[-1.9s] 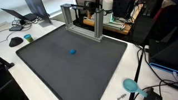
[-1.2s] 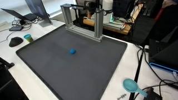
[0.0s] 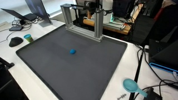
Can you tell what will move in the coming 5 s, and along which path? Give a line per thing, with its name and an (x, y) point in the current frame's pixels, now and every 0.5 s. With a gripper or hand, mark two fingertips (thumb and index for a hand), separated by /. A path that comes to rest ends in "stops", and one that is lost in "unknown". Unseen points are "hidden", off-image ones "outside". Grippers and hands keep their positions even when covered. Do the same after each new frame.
gripper: outside outside outside outside outside/(95, 1) (84, 1)/(93, 4) (84, 3)/(93, 5) (85, 5)/(91, 6) stops

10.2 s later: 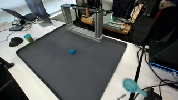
wooden roller: (88, 17) (81, 14) (72, 16) (72, 21) (72, 25) (72, 31) (71, 38) (71, 44) (71, 46) (71, 48) (72, 48)
gripper: (85, 3)/(89, 4) outside outside (67, 2)/(73, 3) (67, 7)/(72, 8) (67, 20)/(72, 22) (68, 27)/(72, 29) (67, 30)/(71, 32) (67, 33)/(70, 35) (67, 35)/(70, 37) (67, 35)/(70, 38)

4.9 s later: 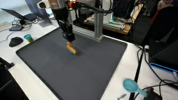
wooden roller: (71, 48) (72, 49) (72, 49) (72, 49) (72, 50) (73, 50) (73, 50) (74, 50) (74, 50) stops
human hand: outside (165, 1)/(161, 5) (162, 2)/(158, 8) (160, 3)/(157, 10) (160, 4)/(155, 11) (159, 5)/(154, 12) (159, 5)/(154, 12) (159, 5)/(154, 12) (159, 4)/(155, 12) (161, 3)/(156, 10) (162, 1)/(159, 7)

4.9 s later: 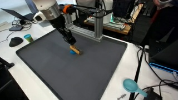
wooden roller: (75, 49) (76, 49) (74, 43) (71, 38) (69, 36) (69, 38) (71, 42) (72, 46) (72, 47) stops
human hand: (162, 1)/(159, 7) outside outside outside outside outside outside outside outside (170, 2)/(165, 4) (169, 2)/(164, 6)
gripper: (67, 39)/(71, 41) (68, 38)/(72, 40) (71, 36)/(75, 38) (66, 27)/(71, 28) (64, 22)/(70, 23) (64, 26)/(71, 26) (66, 31)/(73, 30) (67, 36)/(73, 36) (66, 38)/(72, 37) stops

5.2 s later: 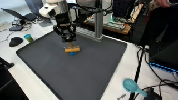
human hand: (169, 3)/(164, 7) (168, 3)/(163, 8) (167, 3)/(163, 9) (167, 3)/(163, 9) (166, 3)/(162, 9) (166, 3)/(162, 8) (169, 3)/(164, 8) (171, 3)/(167, 7) (173, 2)/(169, 7) (174, 2)/(171, 7) (175, 3)/(172, 7)

